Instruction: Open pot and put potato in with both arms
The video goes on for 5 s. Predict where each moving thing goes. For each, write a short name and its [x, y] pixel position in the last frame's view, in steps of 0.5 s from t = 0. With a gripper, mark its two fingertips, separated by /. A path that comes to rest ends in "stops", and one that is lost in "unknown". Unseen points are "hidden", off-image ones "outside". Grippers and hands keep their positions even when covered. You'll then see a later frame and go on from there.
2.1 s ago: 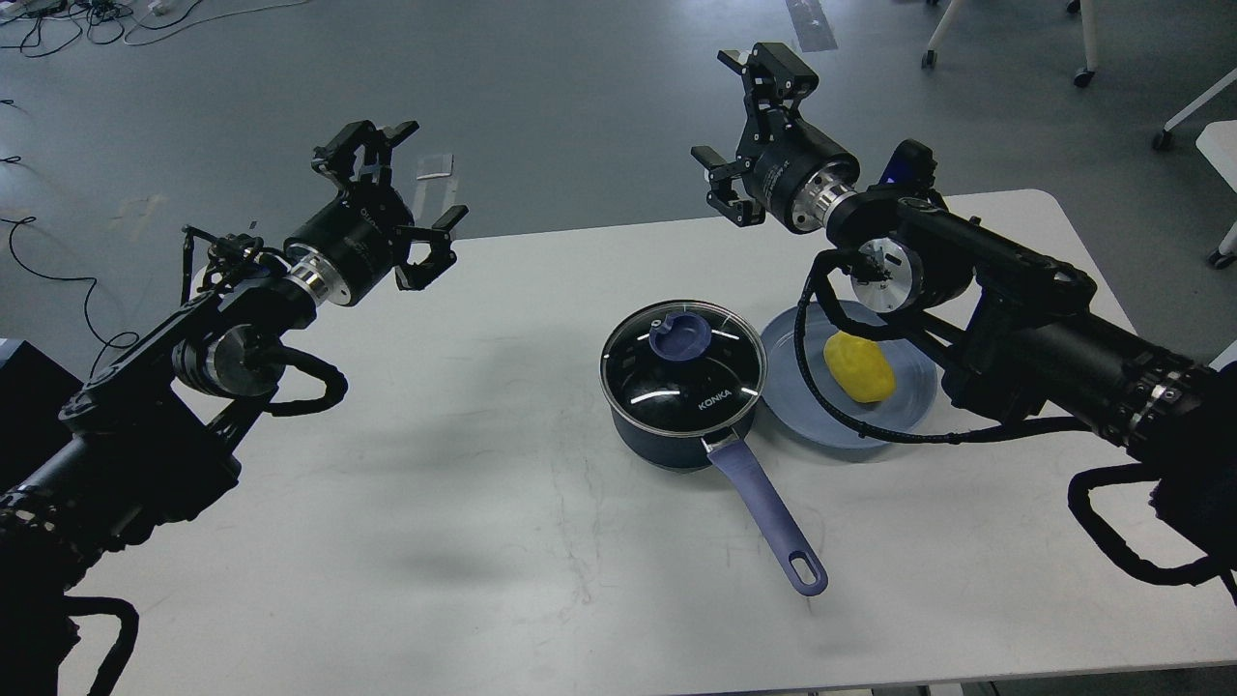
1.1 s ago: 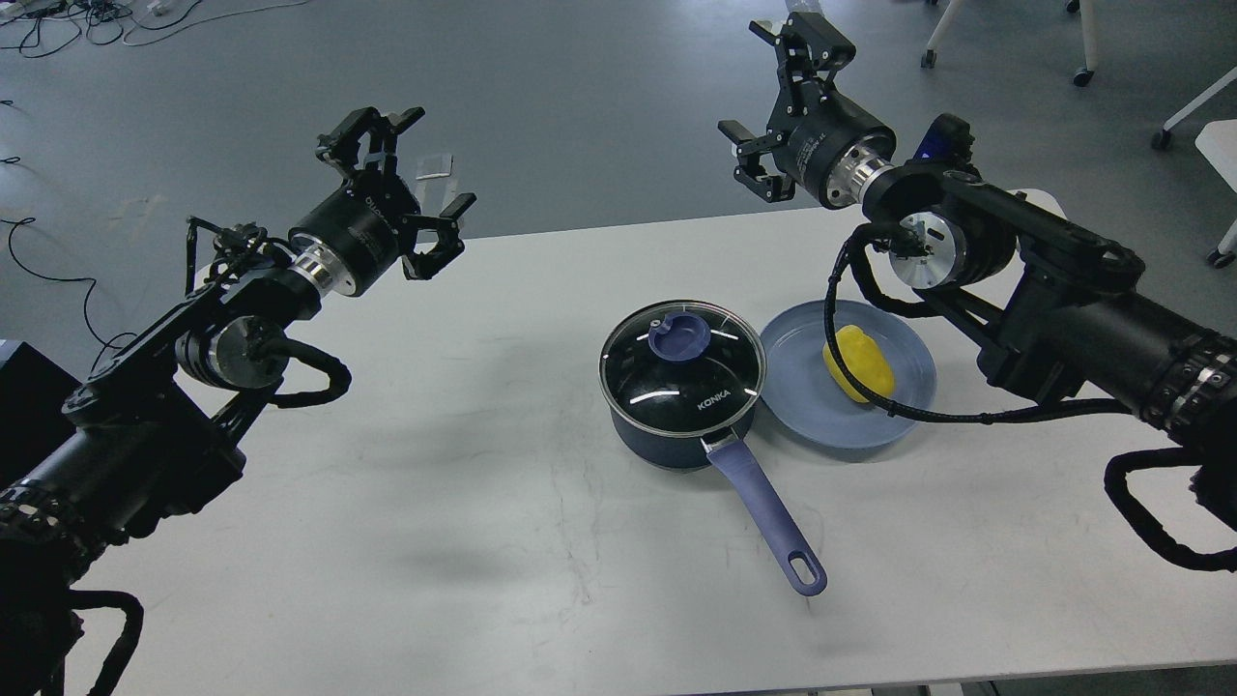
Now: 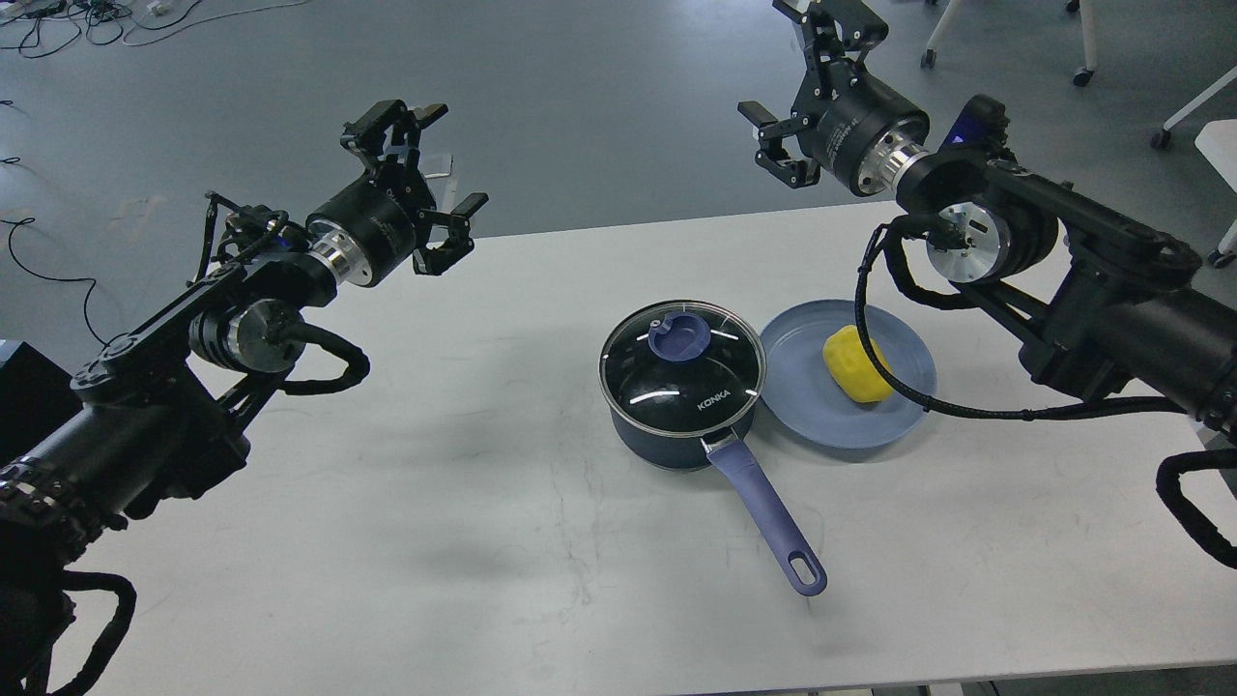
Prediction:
glass lid with blue knob: [680, 367] [680, 367] [680, 367] [681, 367] [683, 367] [682, 367] [682, 367] [682, 364] [682, 360] [682, 353] [680, 339]
robot's left gripper: [441, 105]/[482, 186] [462, 59]/[479, 142] [604, 50]/[551, 81] [745, 227]/[687, 172] [742, 344]/[698, 274] [721, 374]/[676, 311] [708, 368]/[663, 311] [703, 357]/[681, 330] [700, 351]/[688, 335] [694, 338]/[692, 335] [691, 322]/[689, 319]
robot's right gripper: [773, 2]/[738, 99] outside/[743, 92] outside/[825, 75] [923, 2]/[875, 95] [919, 33]/[884, 125] stops

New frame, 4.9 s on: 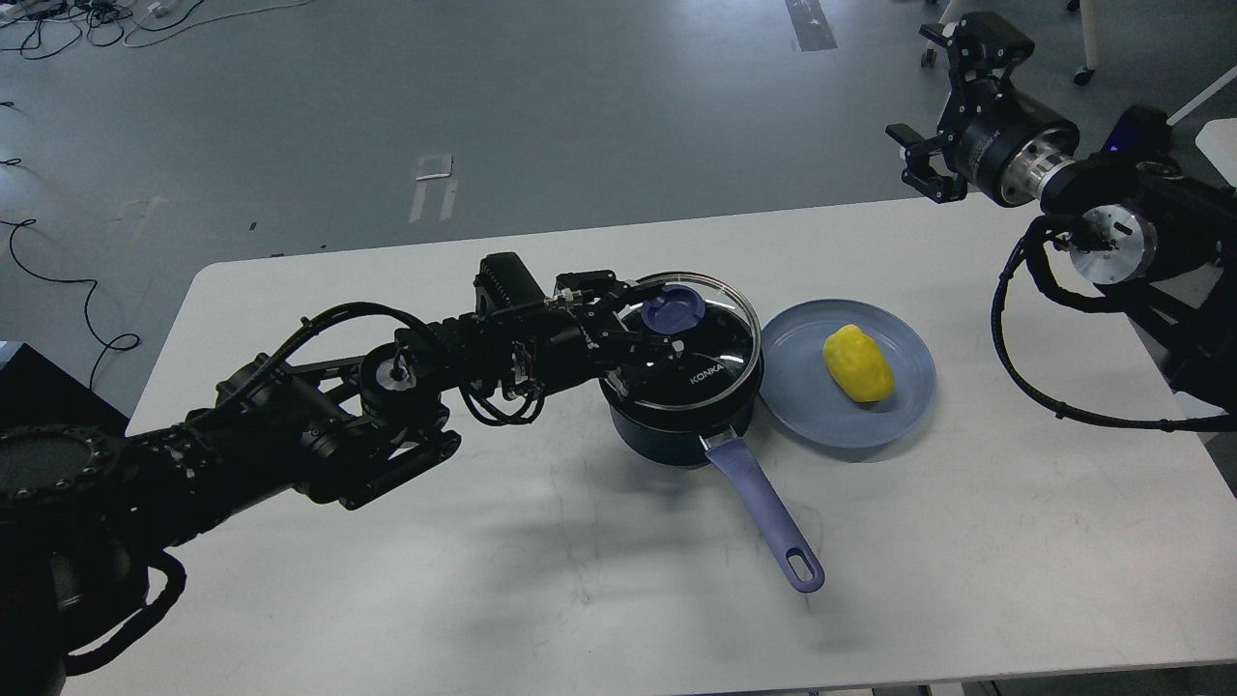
glass lid with blue knob: [680, 340] [680, 333] [694, 309] [580, 323] [458, 372] [456, 403] [463, 419] [481, 430] [487, 424] [478, 416] [476, 416]
robot's left gripper: [693, 325]/[691, 321] [693, 317]/[691, 314] [703, 294]/[700, 291] [548, 245]/[545, 242] [461, 350]/[458, 346] [457, 383]/[454, 379] [466, 405]/[461, 400] [499, 413]/[491, 407] [504, 420]/[456, 392] [507, 419]/[454, 389] [440, 229]/[381, 222]
robot's right gripper: [921, 28]/[887, 120] [923, 8]/[888, 103] [937, 9]/[901, 103] outside/[900, 90] outside/[900, 93] outside/[894, 94] outside/[894, 91] outside/[911, 87] outside/[914, 86] outside/[926, 87] outside/[927, 75]

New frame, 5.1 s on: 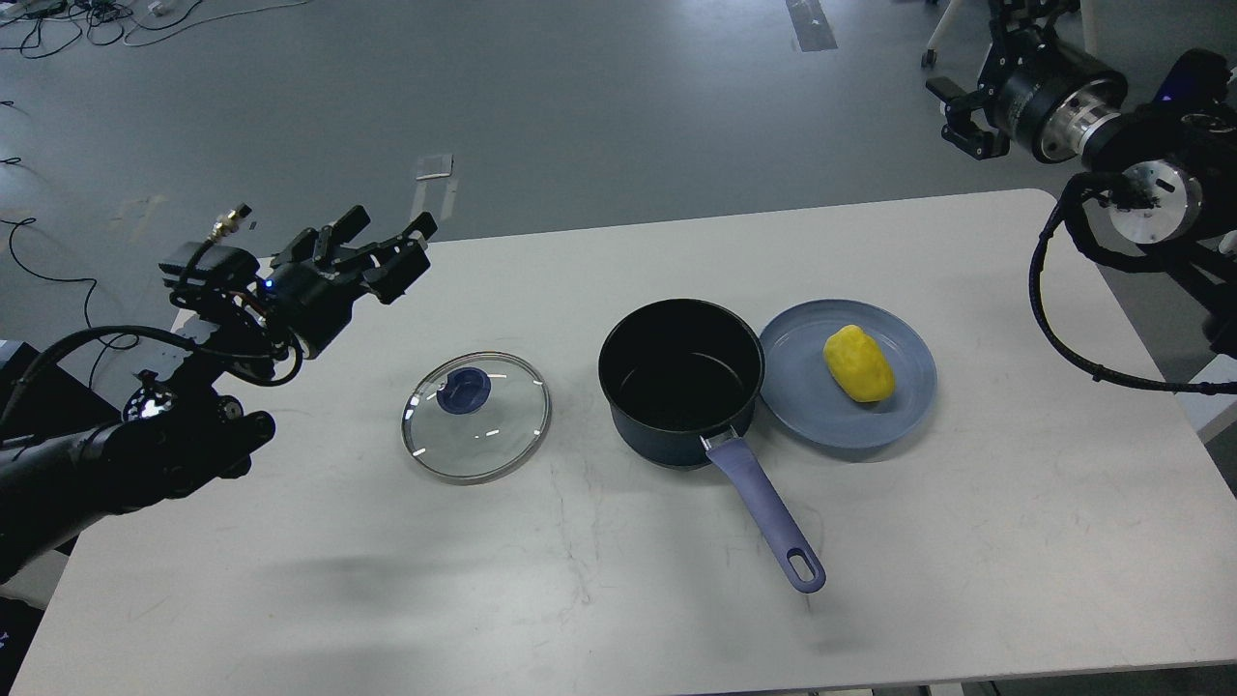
yellow potato: [858, 363] [858, 363] [858, 363] [858, 363] [858, 363] [858, 363] [856, 350] [855, 295] [811, 221] [726, 311] [715, 342]
robot's left gripper: [432, 211]/[372, 204] [353, 50]/[360, 120] [352, 48]/[408, 138] [327, 51]/[390, 137] [297, 51]/[363, 138] [299, 61]/[364, 147] [303, 68]/[366, 153] [307, 72]/[369, 157] [333, 77]/[391, 162] stops
robot's right gripper: outside/[927, 75] outside/[916, 69] [872, 127]/[917, 149] [878, 281]/[930, 273] [839, 336]/[889, 327] [830, 355]/[866, 347] [830, 364]/[851, 357] [827, 311]/[845, 305] [782, 232]/[799, 223] [655, 353]/[698, 310] [651, 333]/[697, 295]

